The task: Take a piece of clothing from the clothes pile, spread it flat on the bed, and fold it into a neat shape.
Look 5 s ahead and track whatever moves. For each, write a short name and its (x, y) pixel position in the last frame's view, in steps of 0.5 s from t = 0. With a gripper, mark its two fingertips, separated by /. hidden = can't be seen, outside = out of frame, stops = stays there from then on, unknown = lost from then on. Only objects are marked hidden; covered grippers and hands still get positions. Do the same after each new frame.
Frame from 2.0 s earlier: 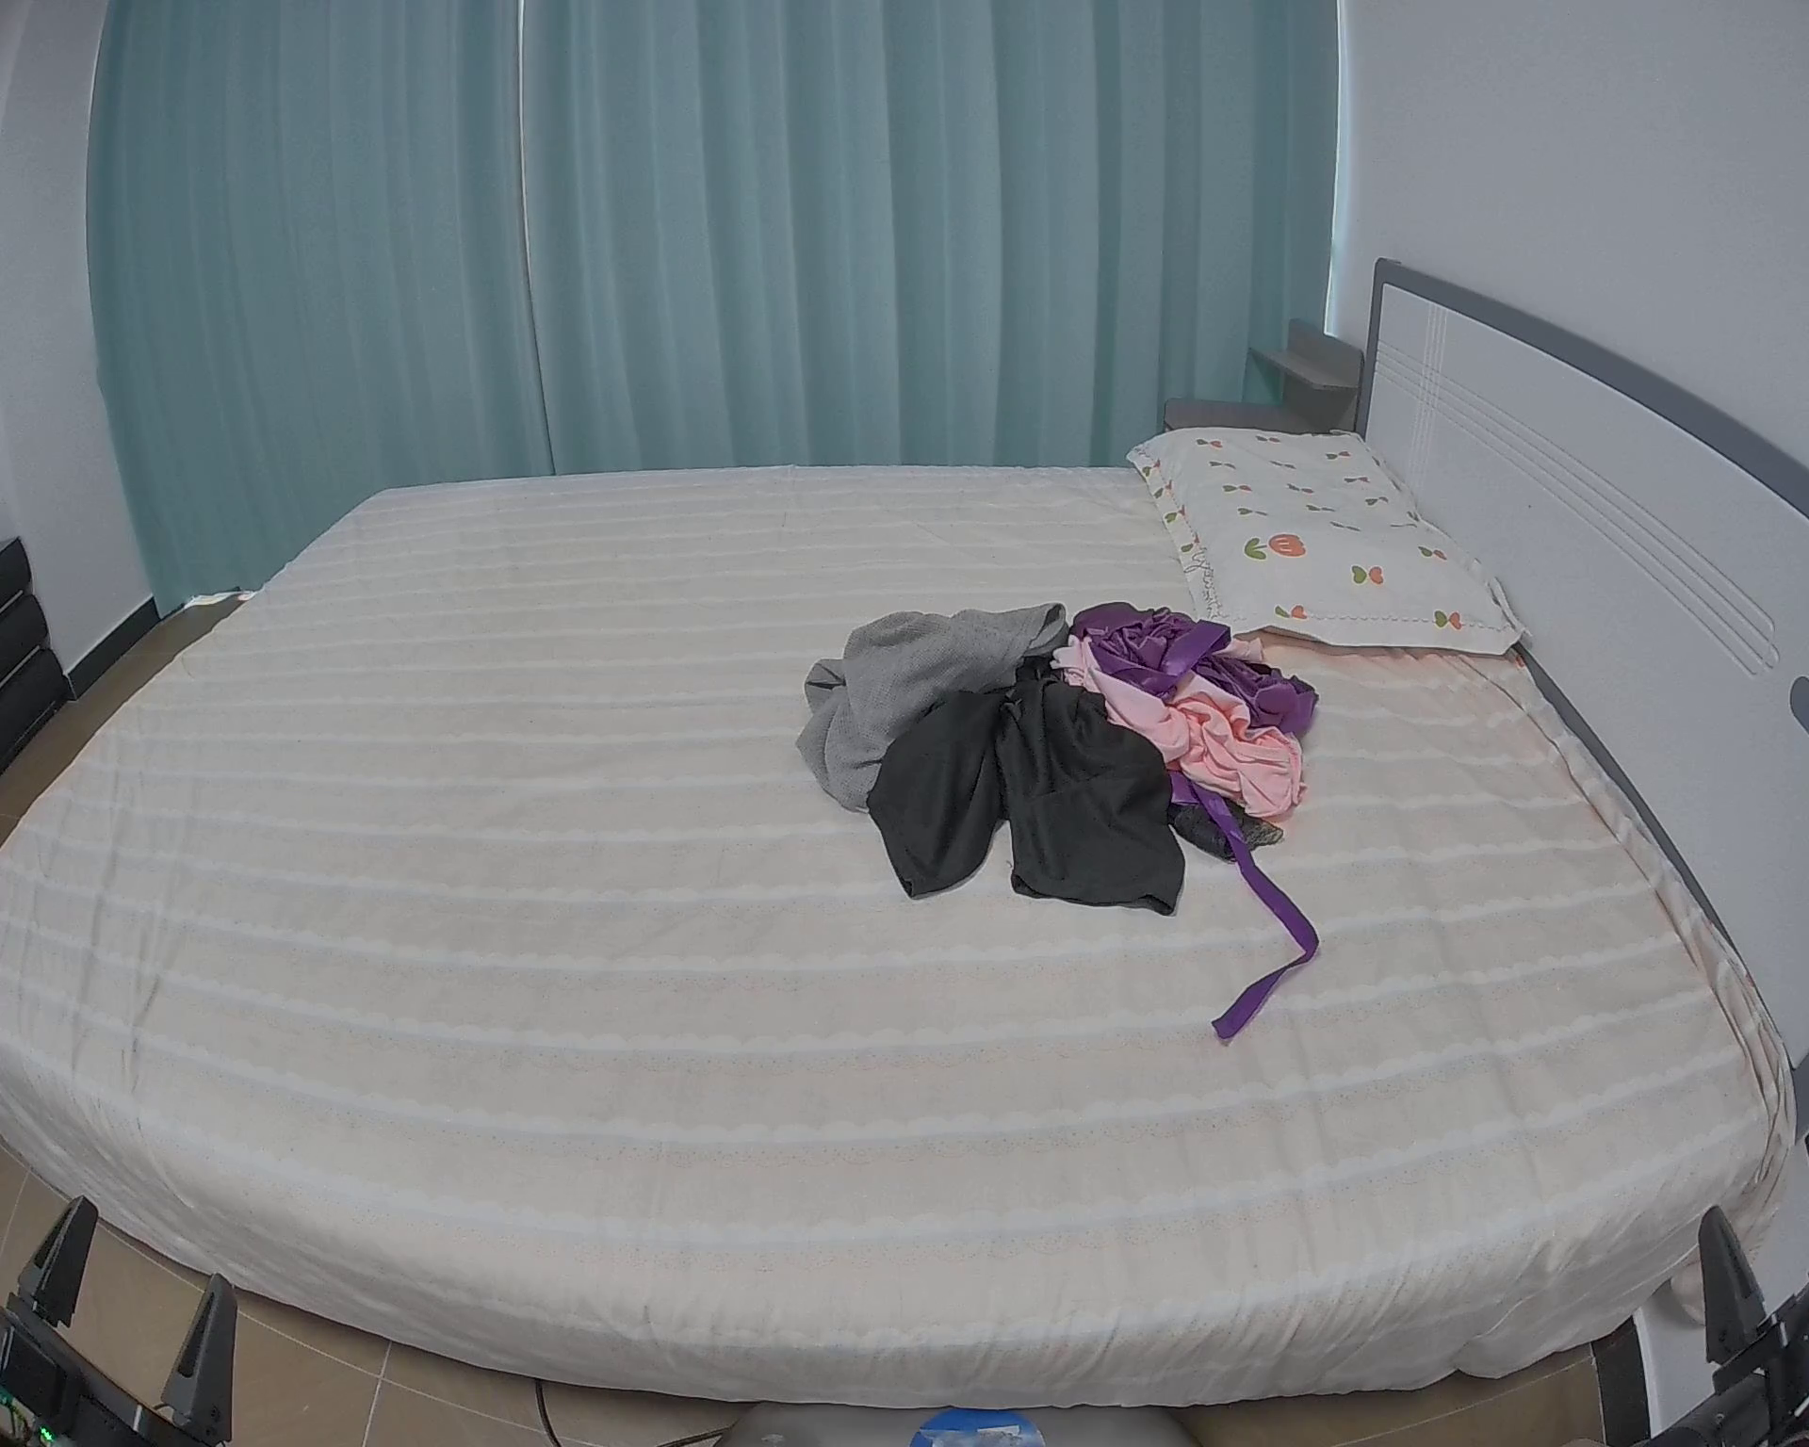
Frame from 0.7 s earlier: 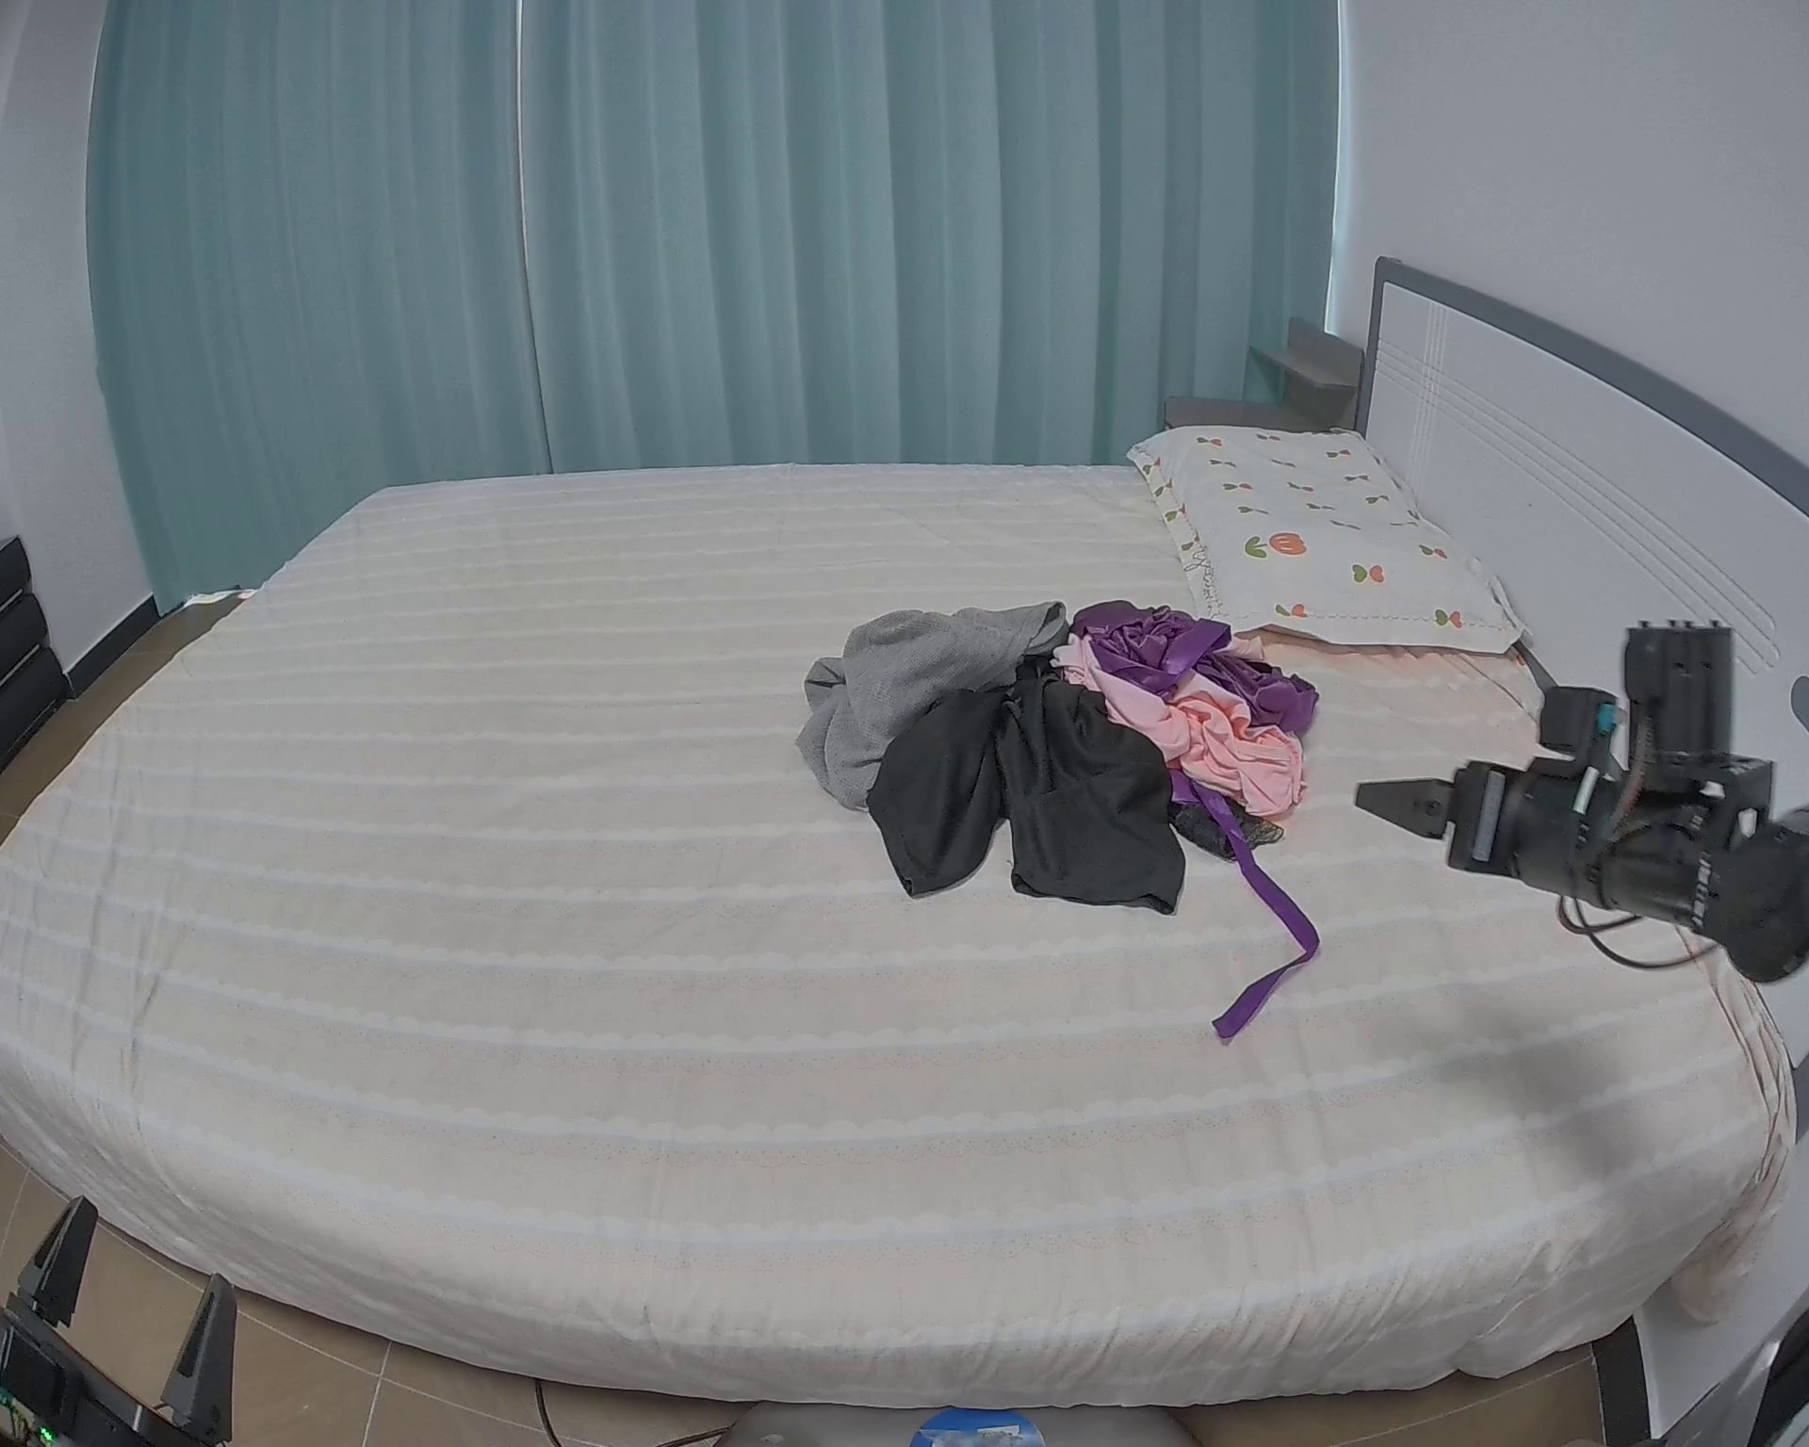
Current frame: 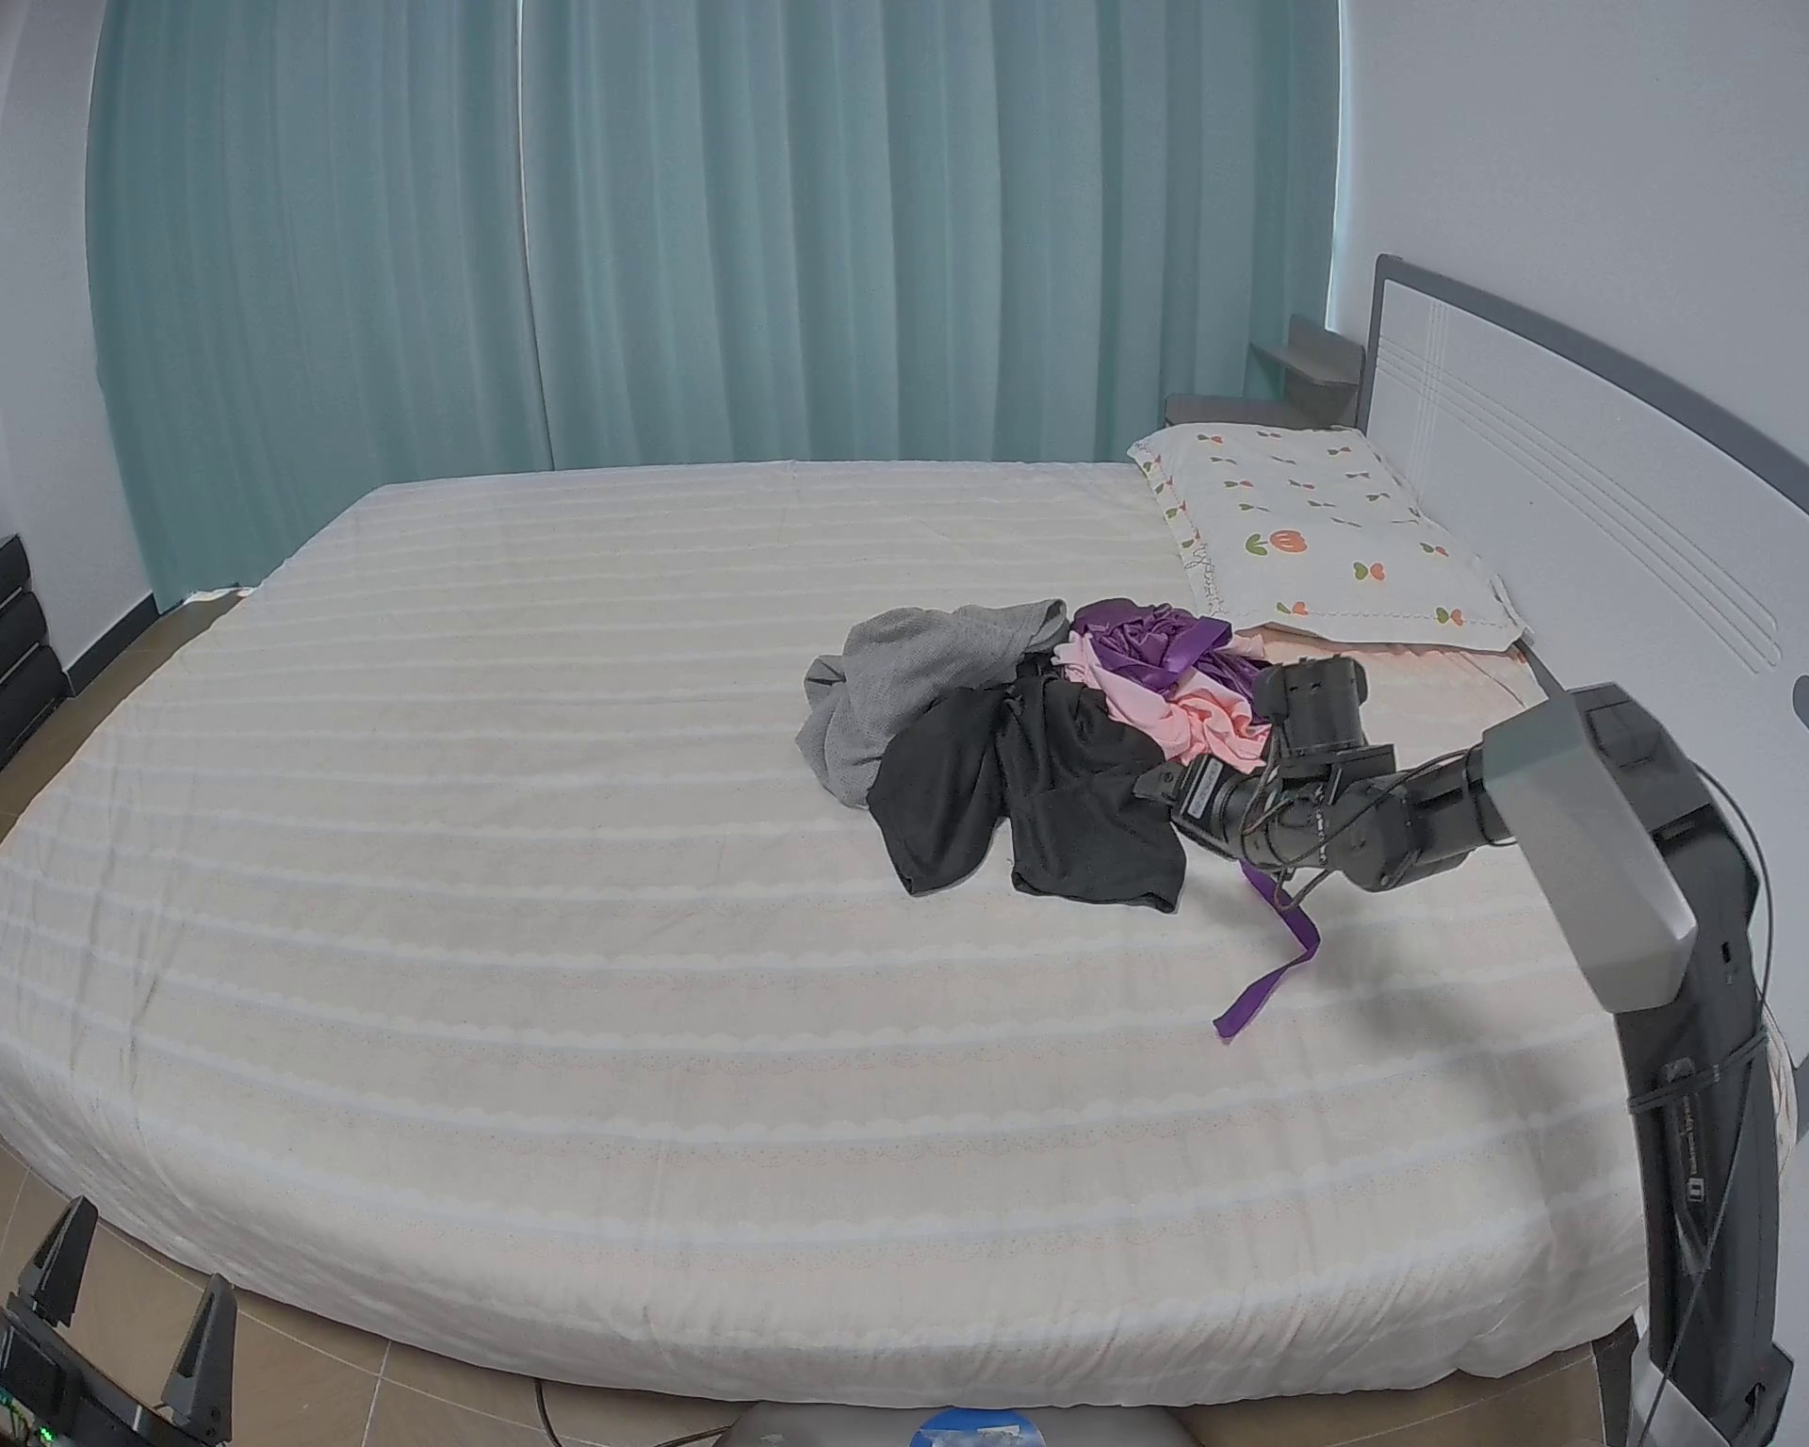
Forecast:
black T-shirt: (1029, 788) (1029, 788) (1030, 788) (1034, 790) (1042, 797) (1070, 826) (1136, 881) (1193, 922) (1200, 926) (1201, 918) (1207, 901)
robot's left gripper: (95, 1206)/(224, 1282) (95, 1206)/(224, 1282) (95, 1206)/(224, 1282) (95, 1207)/(224, 1282) (95, 1207)/(224, 1282) (95, 1206)/(224, 1282) (98, 1206)/(228, 1286) (26, 1099)/(111, 1170) (250, 1111)/(370, 1171) (518, 1093)/(658, 1133) (809, 1041)/(955, 1060)
robot's right gripper: (1146, 798)/(1235, 850) (1119, 848)/(1204, 901) (1094, 855)/(1171, 903) (1127, 871)/(1134, 874) (1150, 917)/(1157, 921) (1216, 831)/(1221, 837) (1316, 558)/(1321, 565) (1362, 473)/(1365, 481) (1354, 485)/(1357, 494) (1353, 464)/(1357, 473) (1349, 423)/(1353, 432)

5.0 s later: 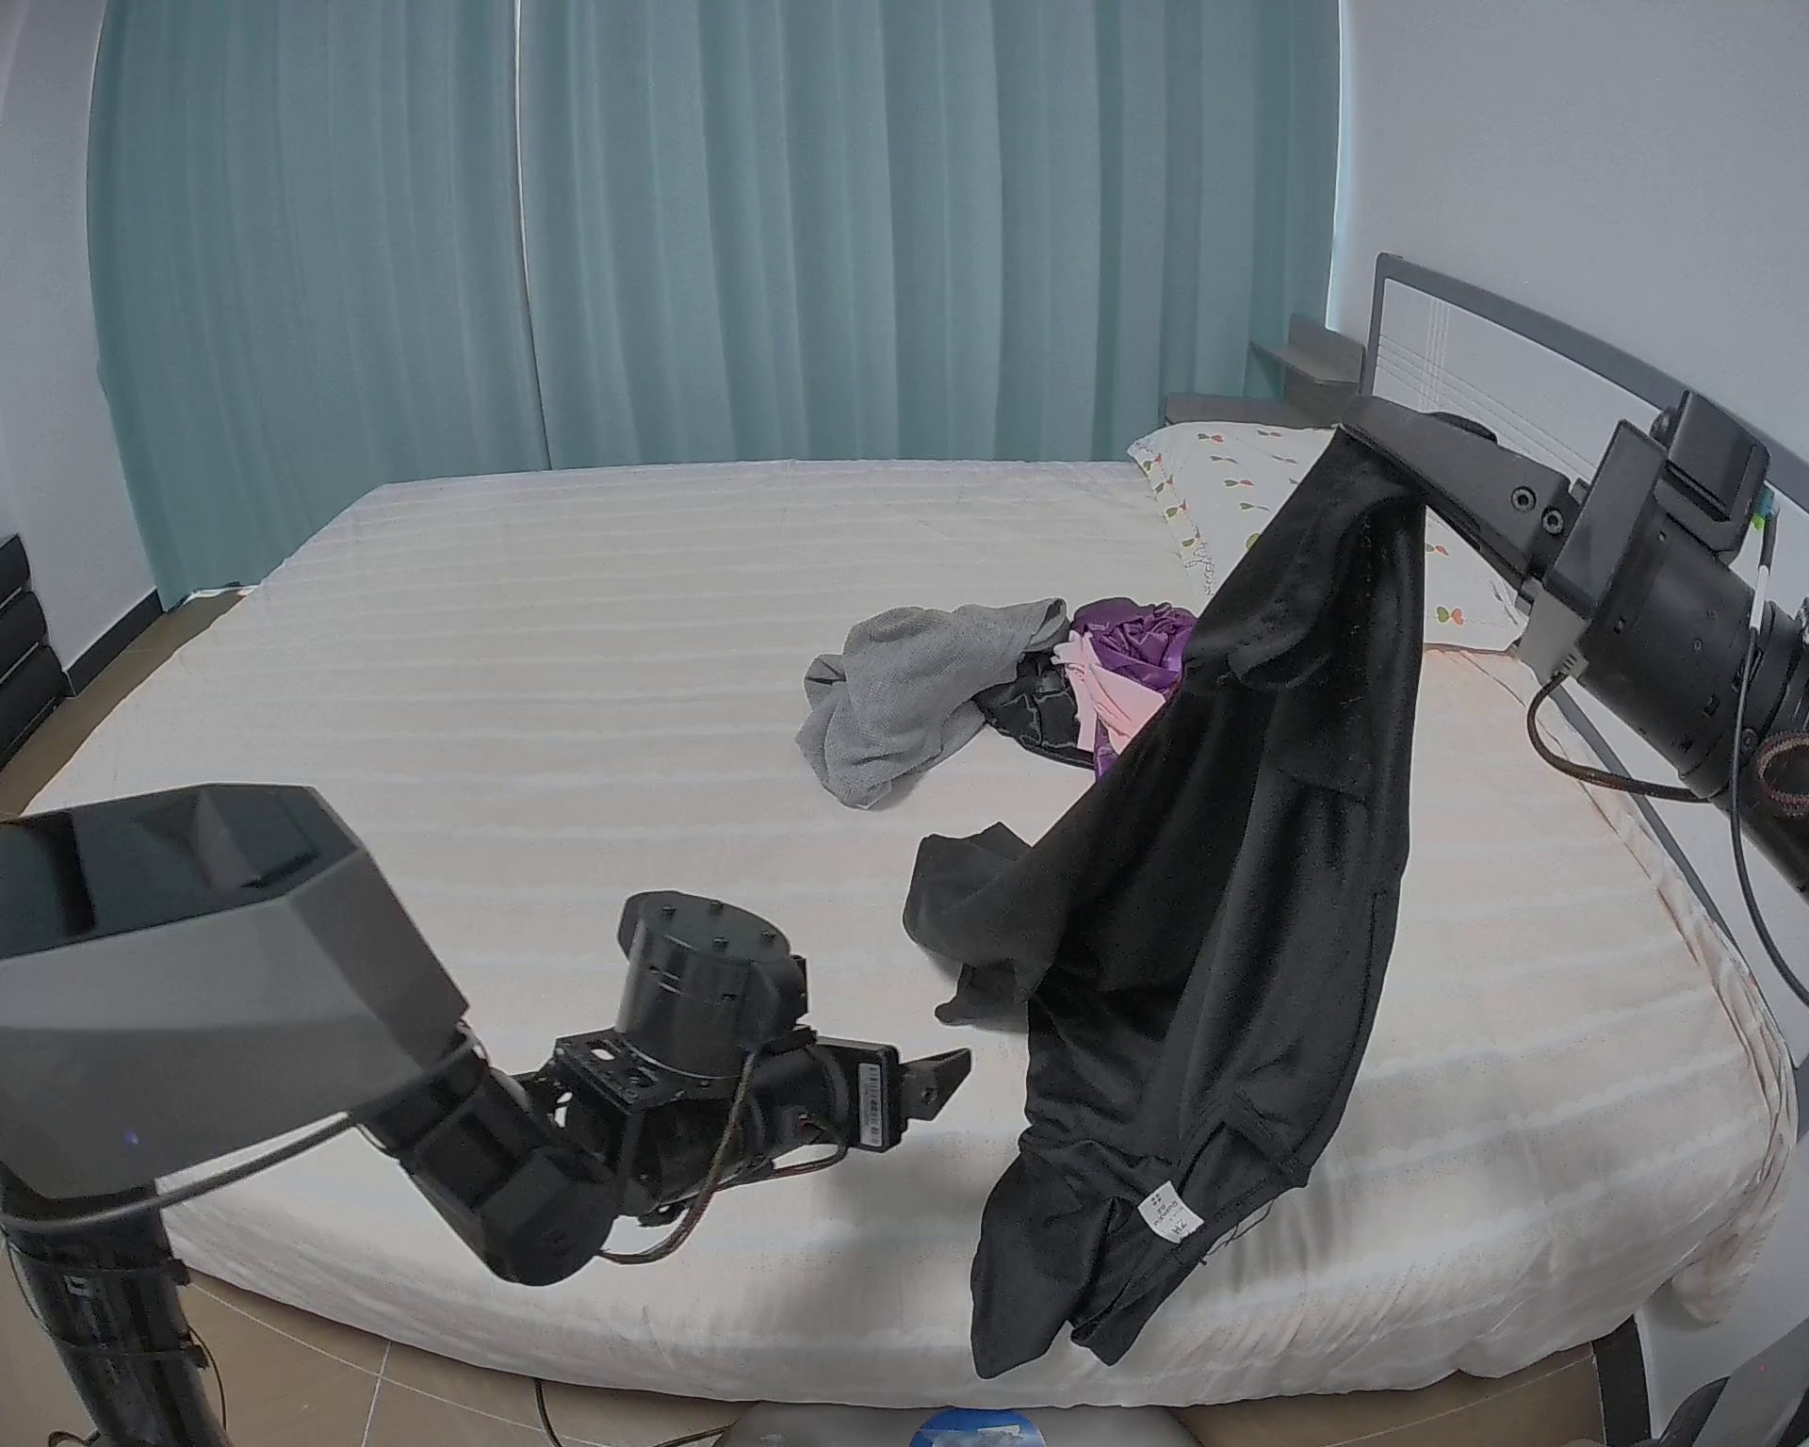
black T-shirt: (1207, 901) (1197, 893) (1195, 885) (1213, 894) (1185, 906) (1102, 772) (1052, 967) (1032, 1041) (1032, 1033) (1050, 1024) (1072, 1015)
robot's left gripper: (809, 1041)/(955, 1060) (905, 1019)/(1040, 1022) (940, 969)/(1031, 961) (859, 956)/(868, 955) (750, 843)/(759, 840) (671, 571)/(680, 563) (766, 833)/(775, 827) (791, 979)/(800, 975) (775, 1007)/(783, 1002) (756, 981)/(764, 976) (748, 963)/(756, 958)
robot's right gripper: (1349, 423)/(1353, 432) (1323, 397)/(1326, 407) (1312, 394)/(1315, 404) (1374, 423)/(1377, 432) (1361, 496)/(1367, 503) (1380, 285)/(1385, 293) (1266, 647)/(1271, 654) (1164, 830)/(1170, 835) (1175, 833)/(1181, 838) (1216, 861)/(1221, 866) (1222, 857)/(1228, 862)

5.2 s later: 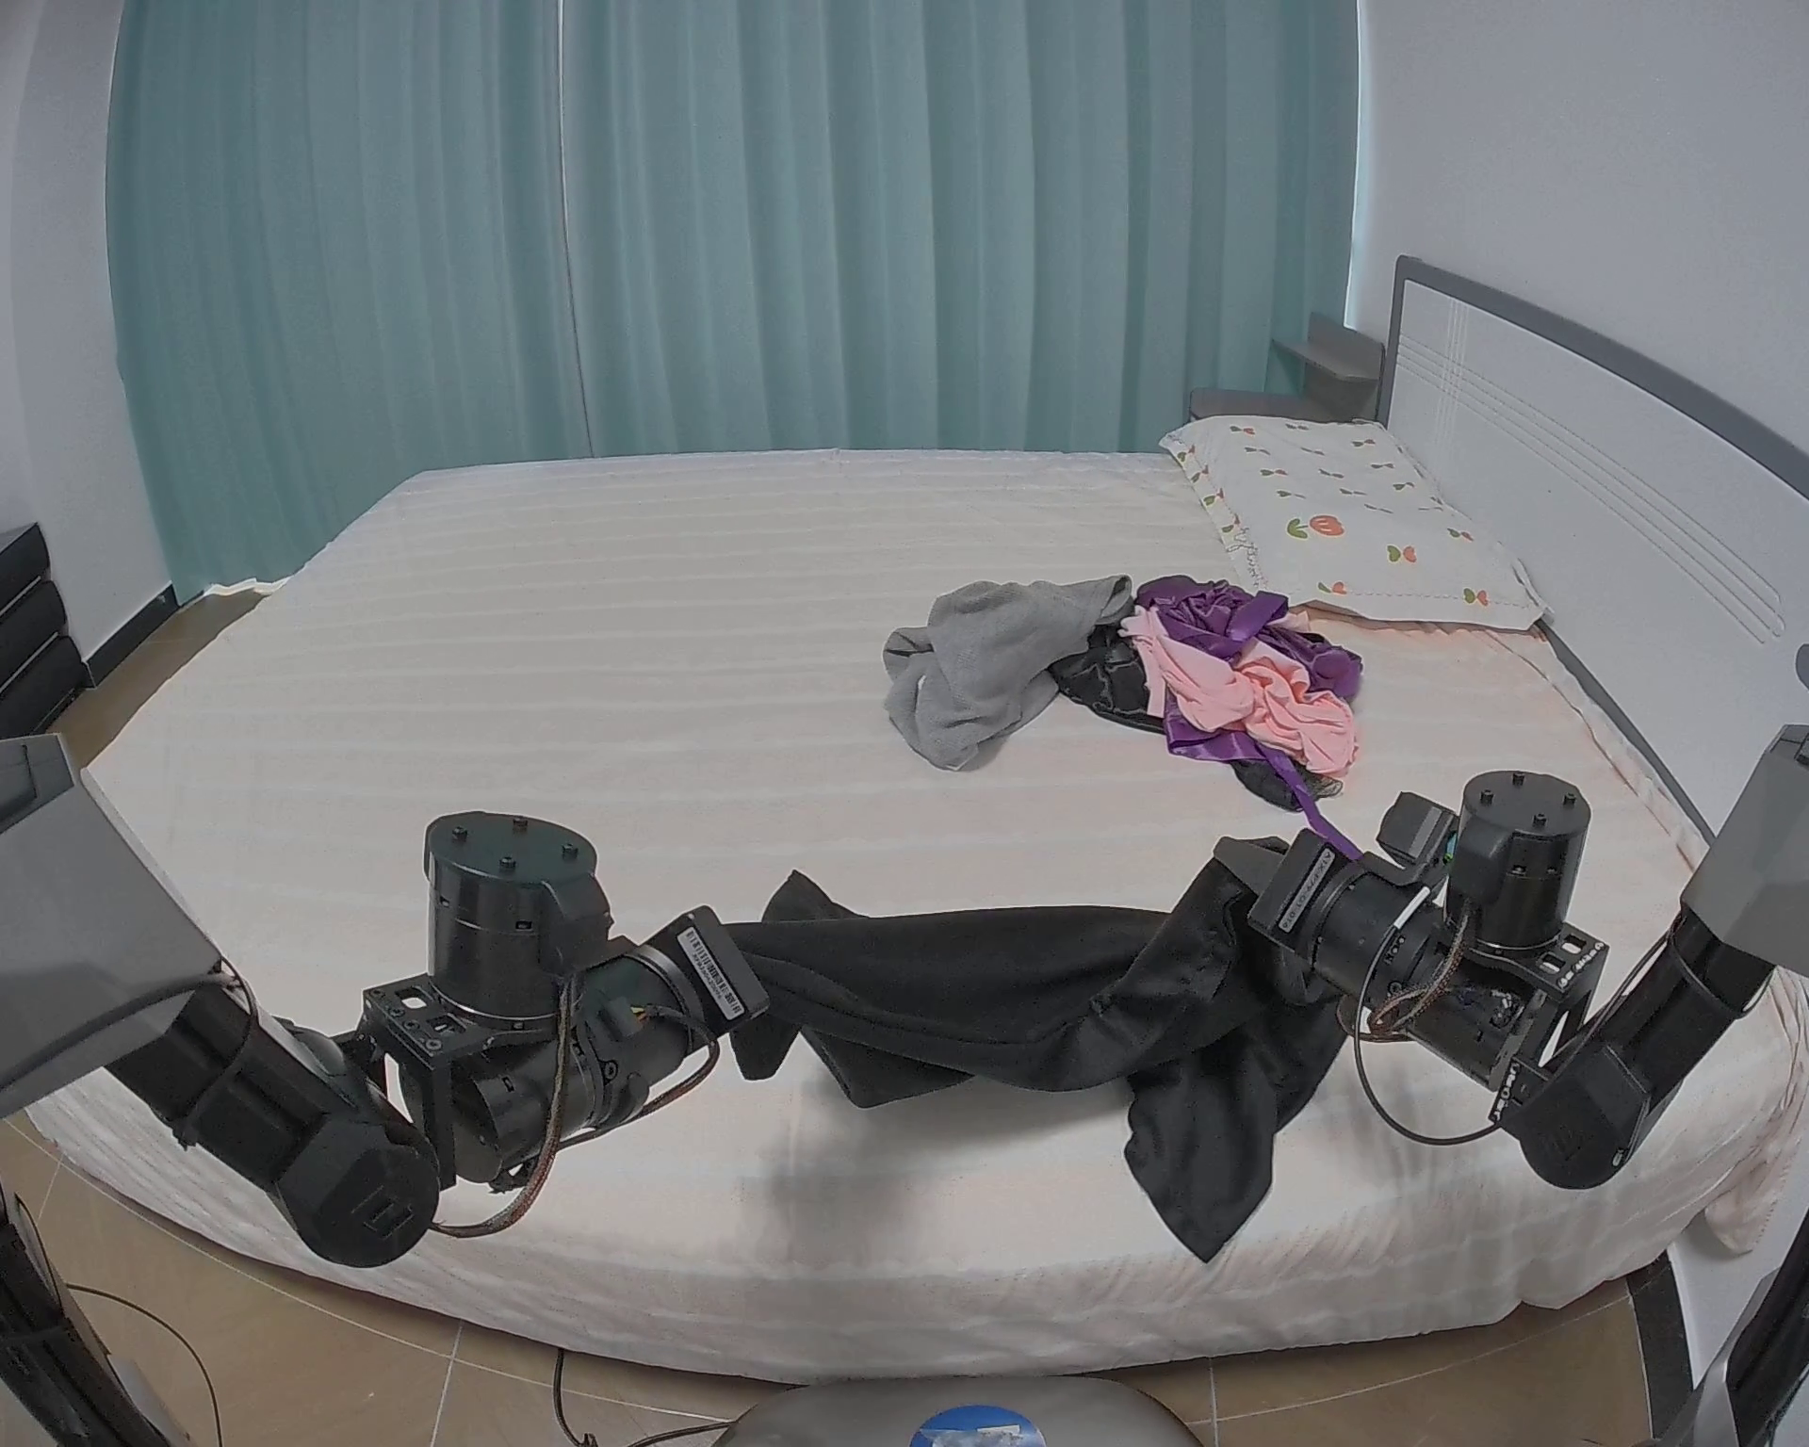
black T-shirt: (1080, 1012) (1110, 1013) (1116, 1017) (1121, 1021) (1111, 1014) (1068, 985) (1007, 942) (1095, 814) (1089, 845) (1076, 935) (1063, 1027)
robot's left gripper: (745, 961)/(753, 956) (736, 962)/(744, 957) (727, 954)/(735, 949) (708, 937)/(717, 931) (677, 965)/(685, 960) (624, 975)/(633, 970) (509, 751)/(517, 742) (584, 594)/(592, 585) (643, 658)/(651, 650) (709, 736)/(717, 730) (718, 859)/(779, 814)
robot's right gripper: (1223, 856)/(1230, 861) (1229, 828)/(1235, 832) (1235, 823)/(1241, 827) (1230, 811)/(1237, 816) (1240, 826)/(1246, 830) (1329, 794)/(1334, 799) (1527, 517)/(1529, 526) (1516, 259)/(1520, 269) (1369, 297)/(1374, 304) (1282, 420)/(1287, 426) (1212, 628)/(1231, 641)

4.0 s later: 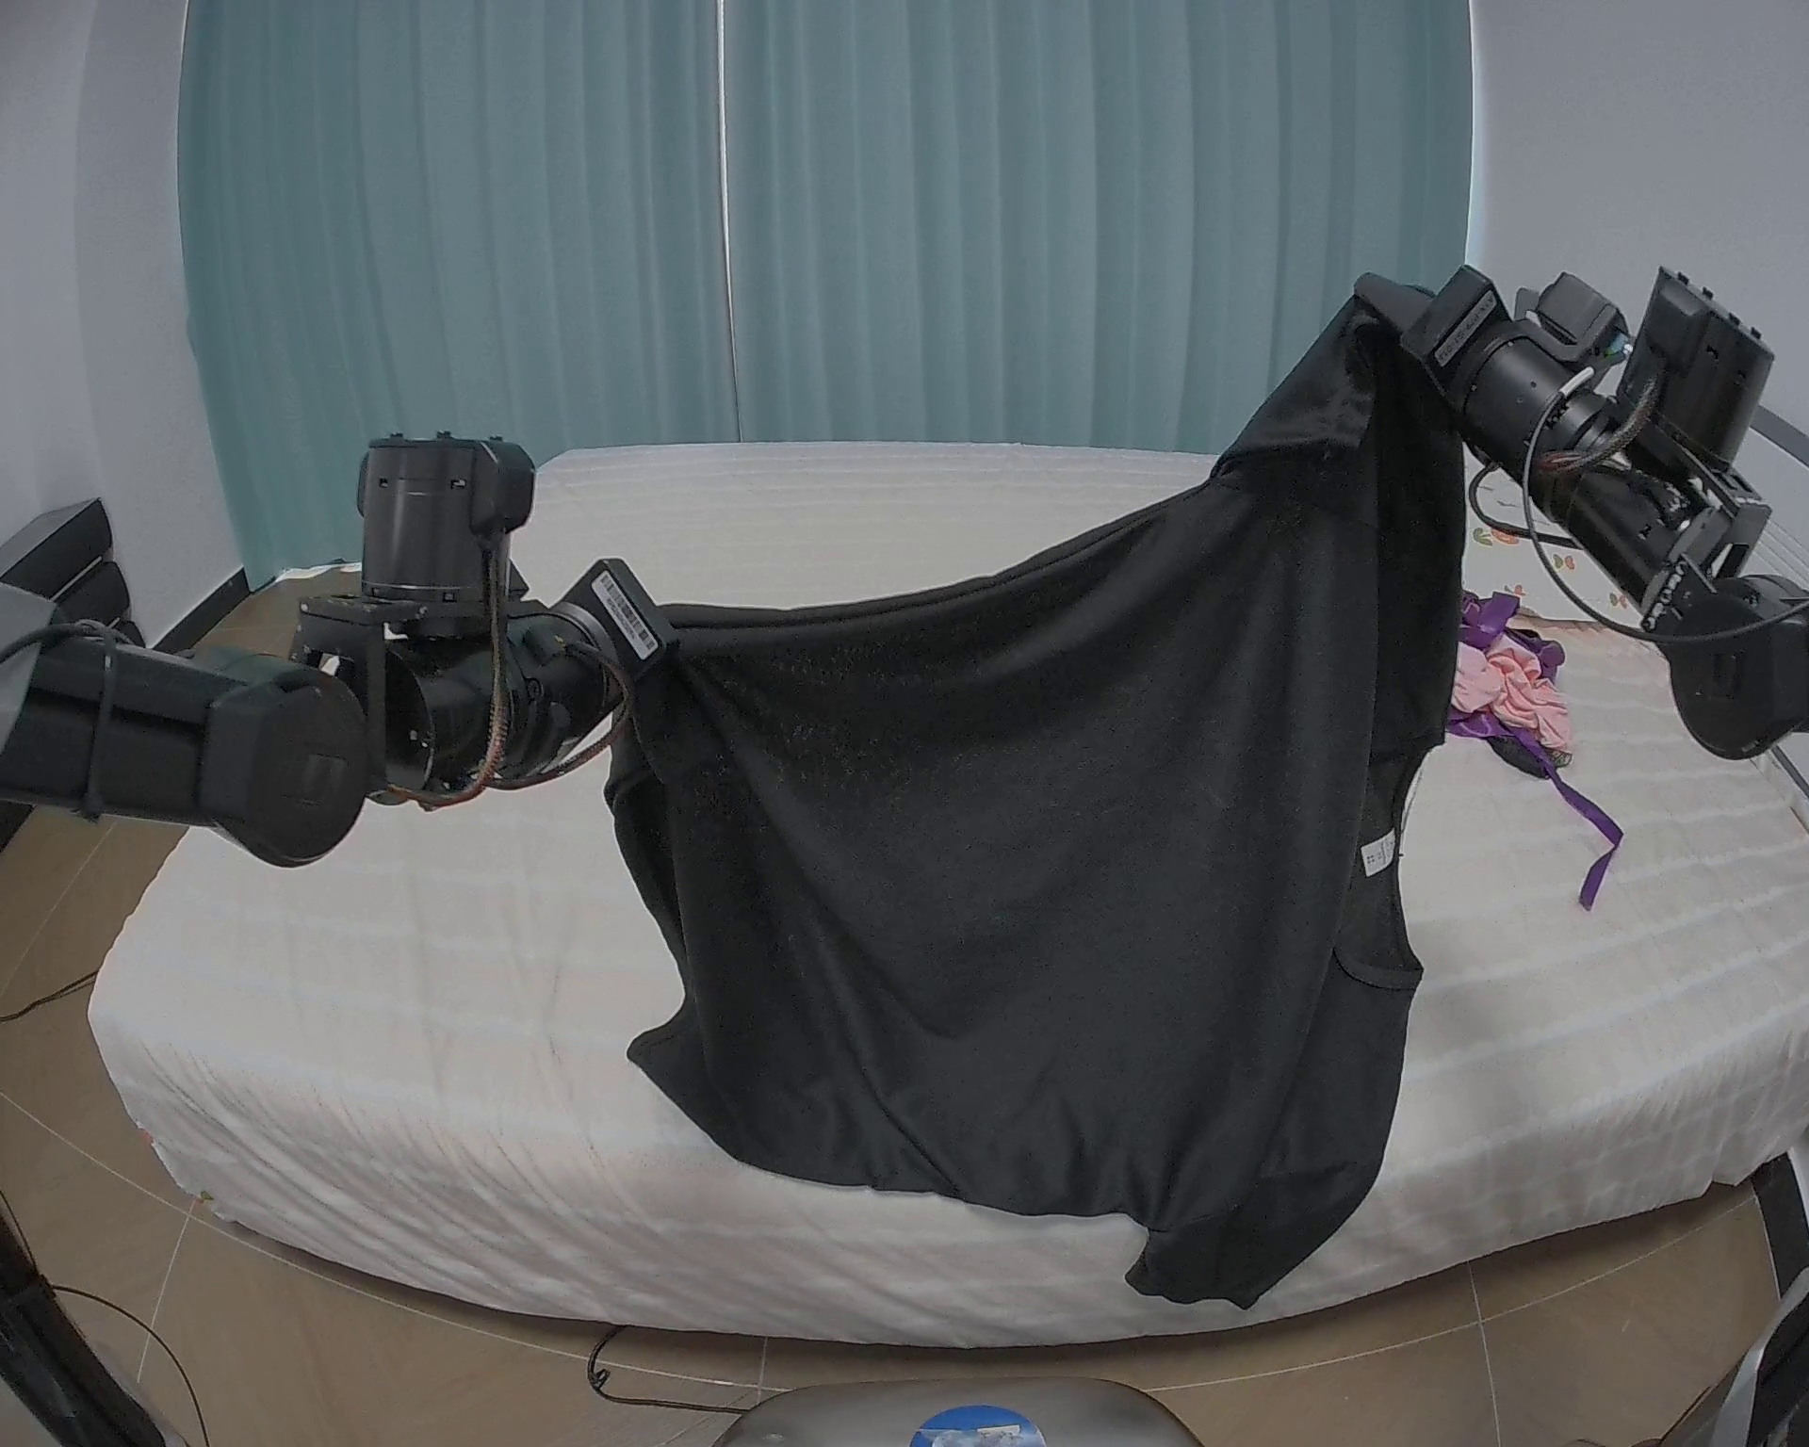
black T-shirt: (1088, 848) (1075, 941) (1062, 1034) (1052, 1108) (1052, 1108) (1052, 1108) (1052, 1108) (1052, 1108) (1054, 1103) stops
robot's left gripper: (646, 665)/(654, 658) (713, 742)/(720, 736) (713, 870)/(787, 815) (660, 988)/(761, 917) (610, 1026)/(706, 947) (594, 1005)/(672, 901) (590, 1050)/(654, 937) (592, 1068)/(658, 957) (592, 1070)/(659, 959) (595, 1072)/(662, 961) (601, 1084)/(671, 974)
robot's right gripper: (1361, 301)/(1367, 309) (1276, 431)/(1283, 437) (1205, 643)/(1232, 661) (1216, 817)/(1297, 867) (1268, 822)/(1337, 887) (1245, 826)/(1315, 889) (1189, 862)/(1266, 912) (1236, 867)/(1243, 872) (1266, 753)/(1271, 757) (1261, 737)/(1272, 744) (1246, 806)/(1320, 851)

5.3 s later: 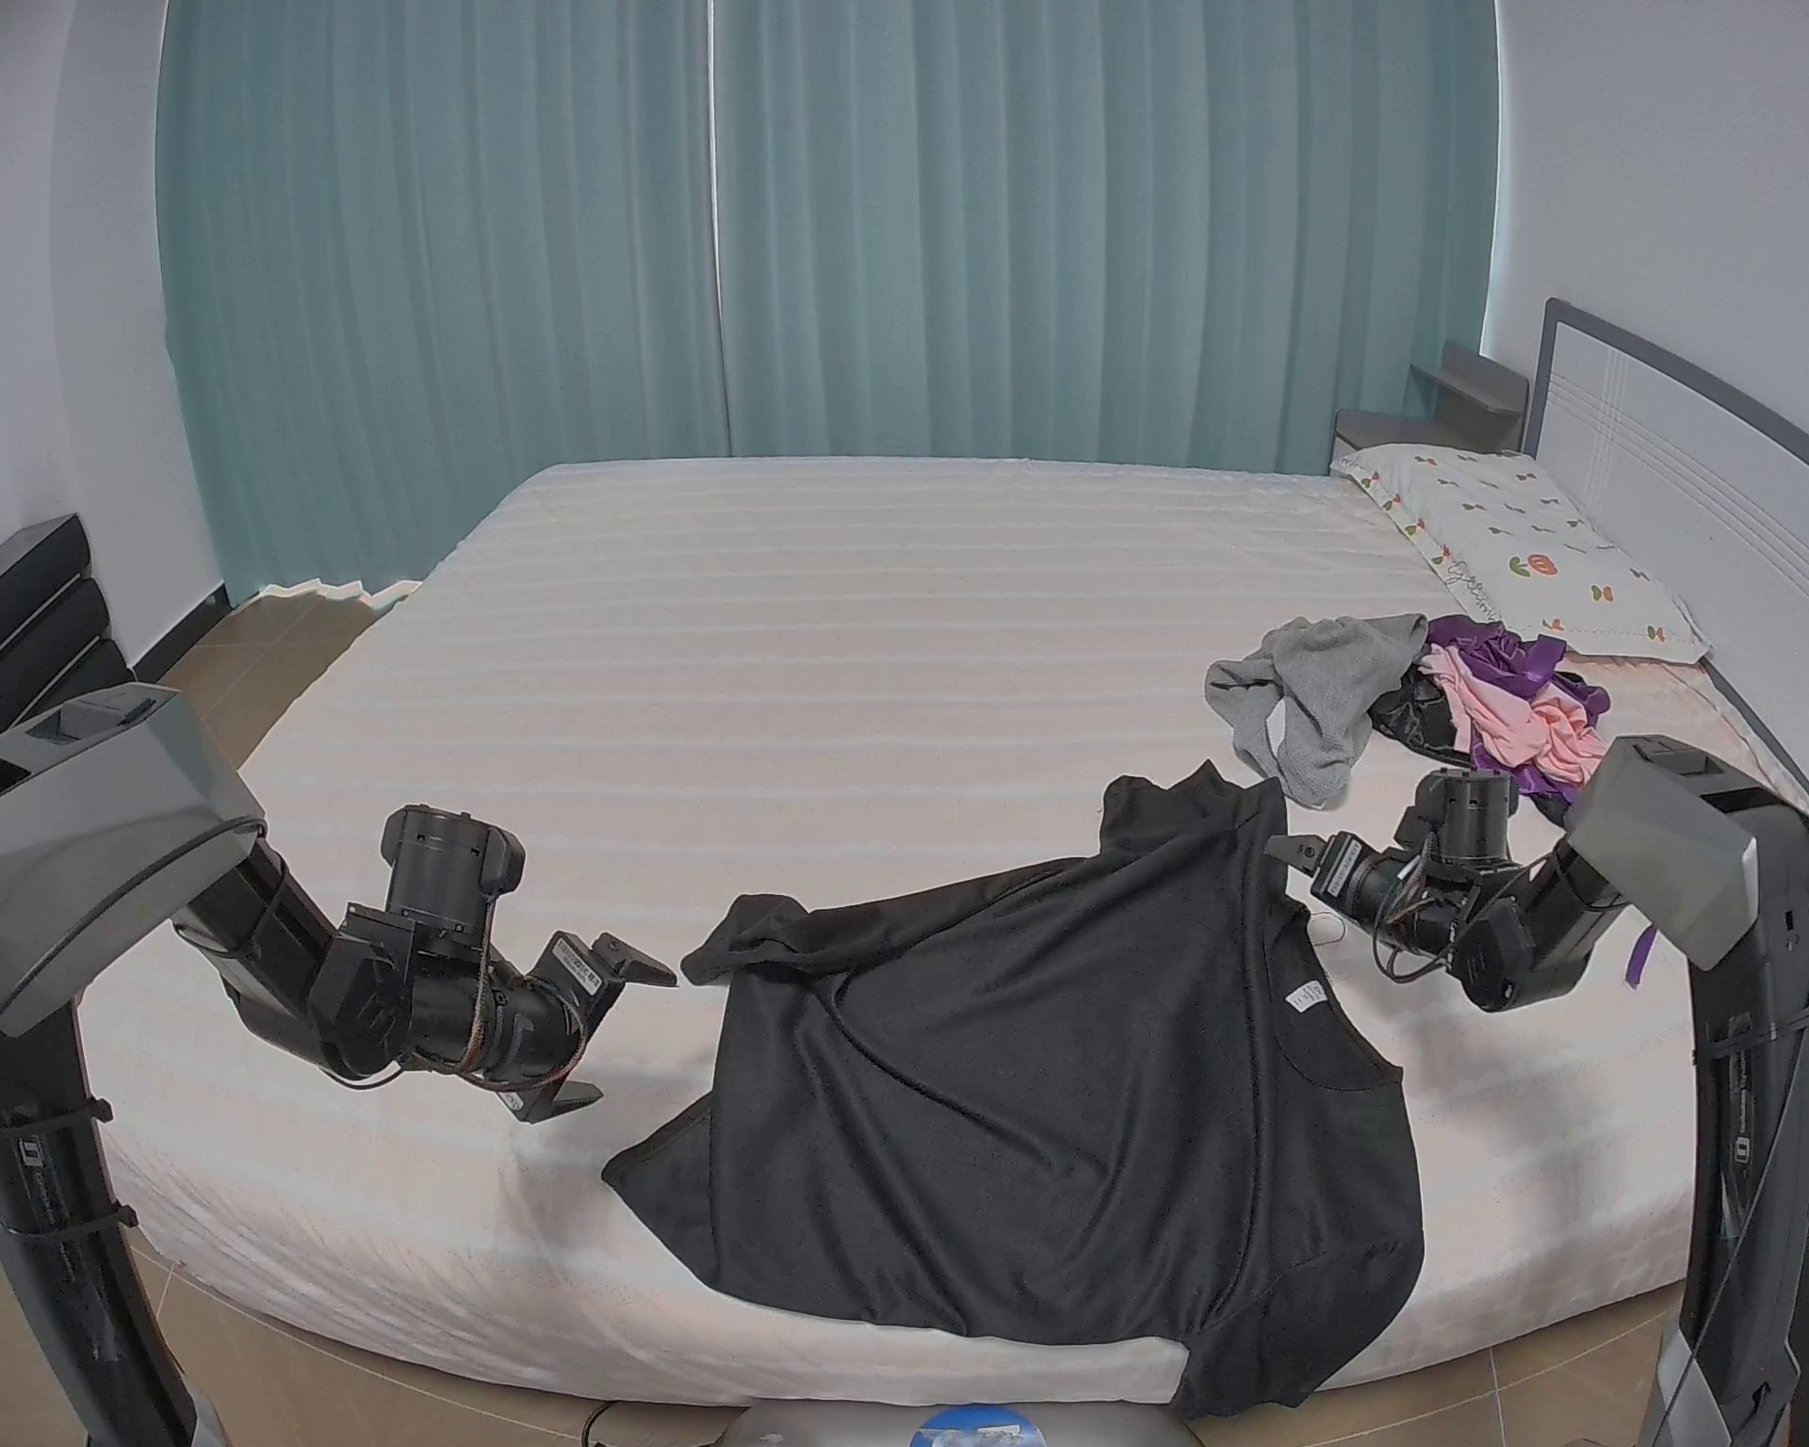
black T-shirt: (1057, 1094) (1054, 1058) (1024, 1039) (979, 1049) (972, 1057) (972, 1057) (966, 1059) (962, 1051) (961, 1043) (961, 1043) (961, 1060)
robot's left gripper: (600, 1093)/(671, 985) (606, 1111)/(682, 1003) (621, 1117)/(701, 1011) (541, 1117)/(637, 1033) (523, 1145)/(620, 1069) (559, 1105)/(569, 1097) (528, 1141)/(535, 1136) (504, 1202)/(511, 1198) (482, 1231)/(546, 1192) (472, 1167)/(565, 1088) (486, 1112)/(571, 1021)
robot's right gripper: (1272, 853)/(1343, 904) (1327, 926)/(1390, 983) (1331, 924)/(1394, 981) (1333, 983)/(1397, 1039) (1325, 1016)/(1390, 1070) (1298, 1052)/(1366, 1103) (1282, 1084)/(1298, 1094) (1332, 988)/(1336, 991) (1304, 956)/(1358, 998) (1340, 958)/(1405, 1016) (1340, 989)/(1404, 1043)

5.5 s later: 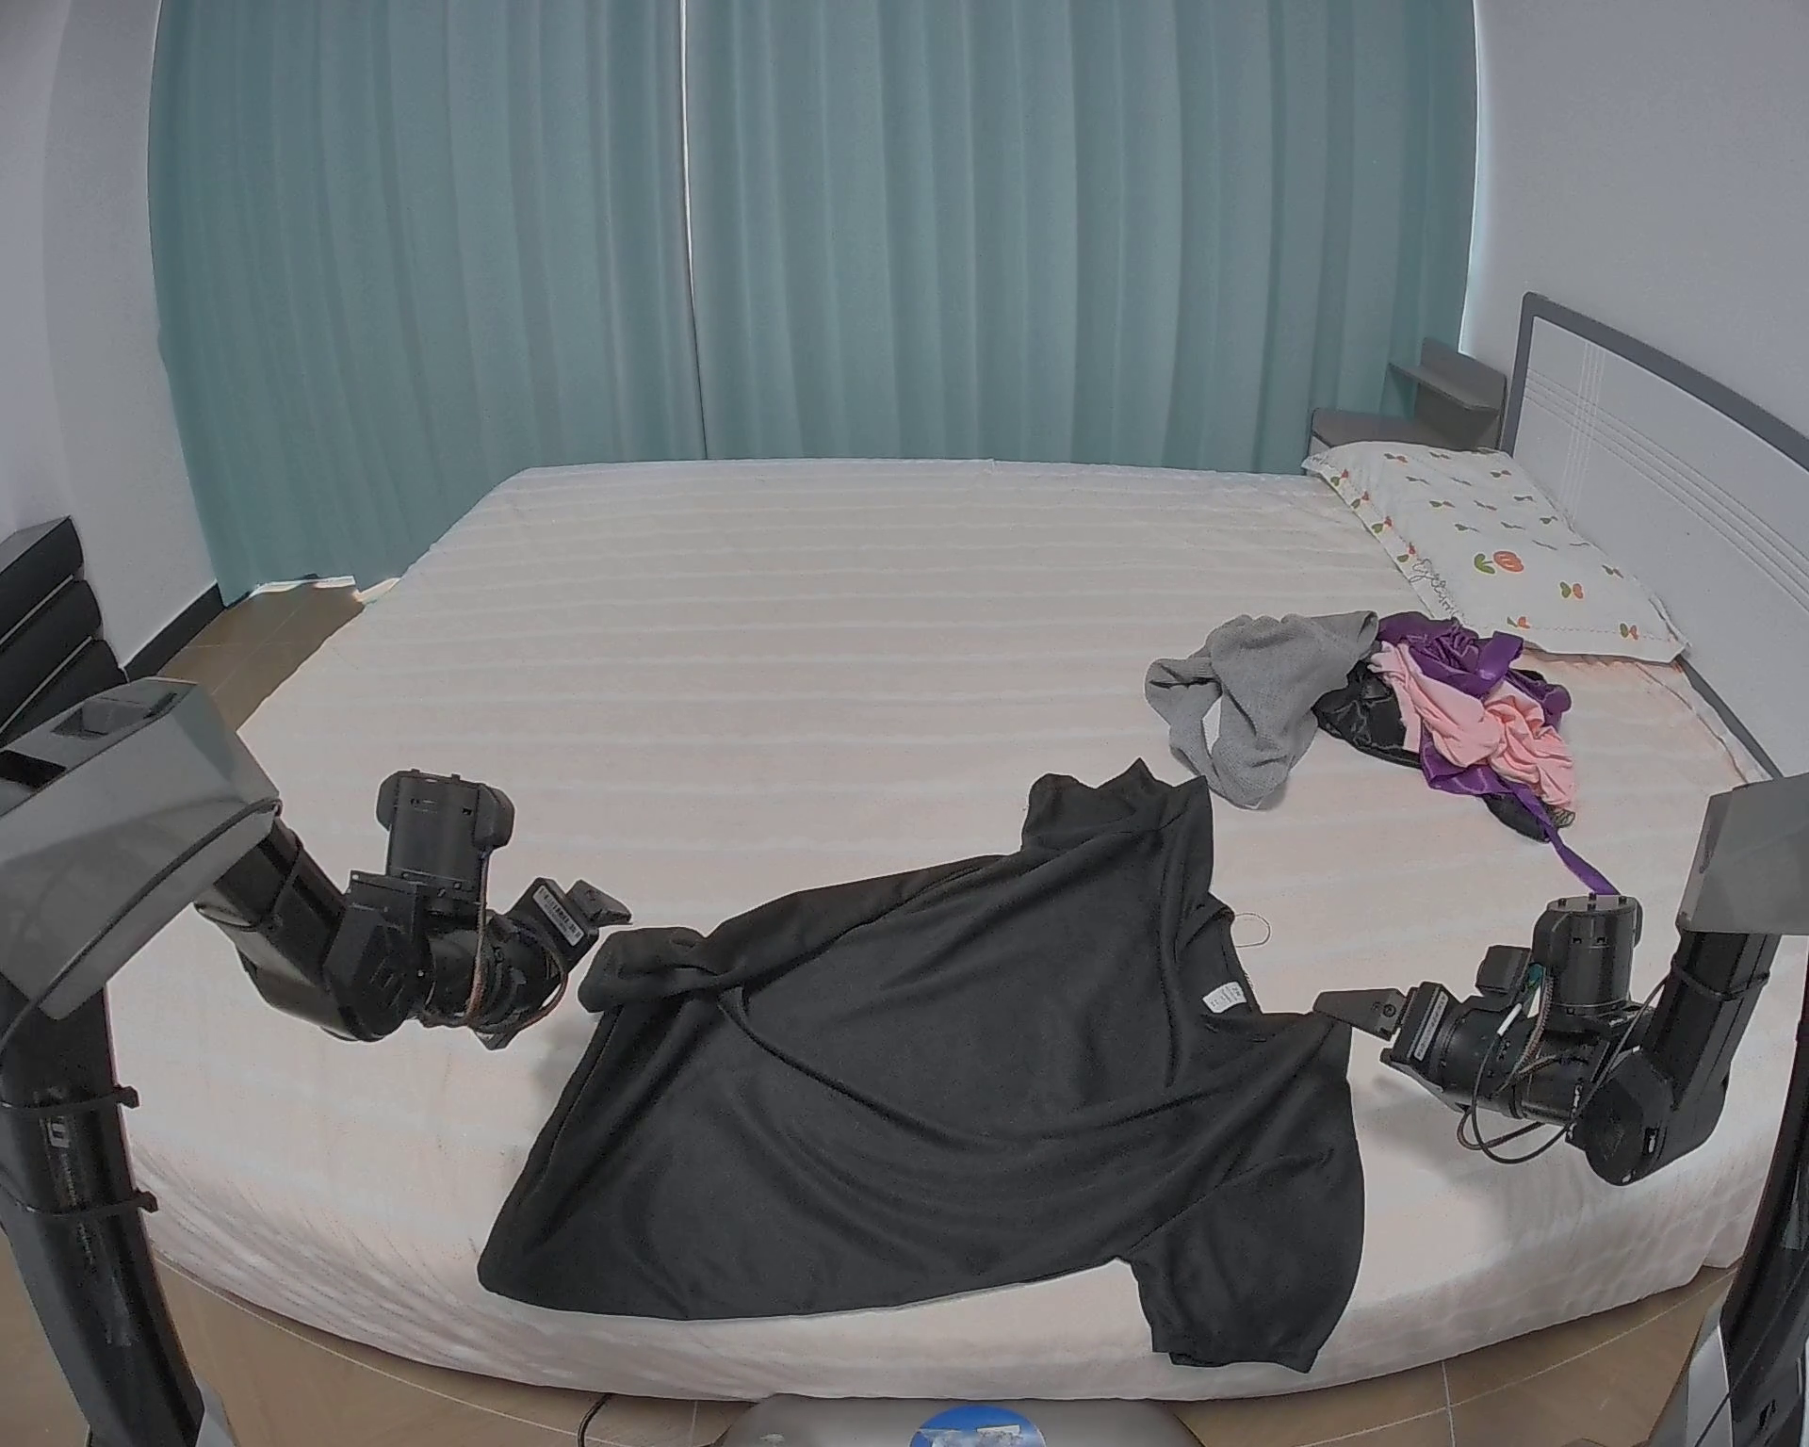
black T-shirt: (961, 1082) (961, 1082) (940, 1065) (925, 1042) (922, 1028) (924, 1027) (929, 1009) (934, 991) stops
robot's left gripper: (544, 1013)/(624, 923) (600, 981)/(635, 954) (590, 867)/(594, 862) (558, 734)/(561, 729) (534, 777)/(549, 758) (497, 872)/(562, 794) (461, 973)/(532, 886) (484, 1123)/(566, 1038) (504, 1130)/(594, 1057) (540, 1107)/(552, 1098) (530, 1109)/(535, 1105)
robot's right gripper: (1319, 1008)/(1384, 1059) (1312, 1010)/(1377, 1061) (1305, 1031)/(1372, 1081) (1296, 1049)/(1364, 1096) (1292, 1077)/(1363, 1120) (1294, 1086)/(1367, 1127) (1305, 1089)/(1379, 1125) (1306, 1099)/(1379, 1131) (1298, 1124)/(1371, 1153) (1264, 1111)/(1338, 1138) (1261, 1110)/(1340, 1137)

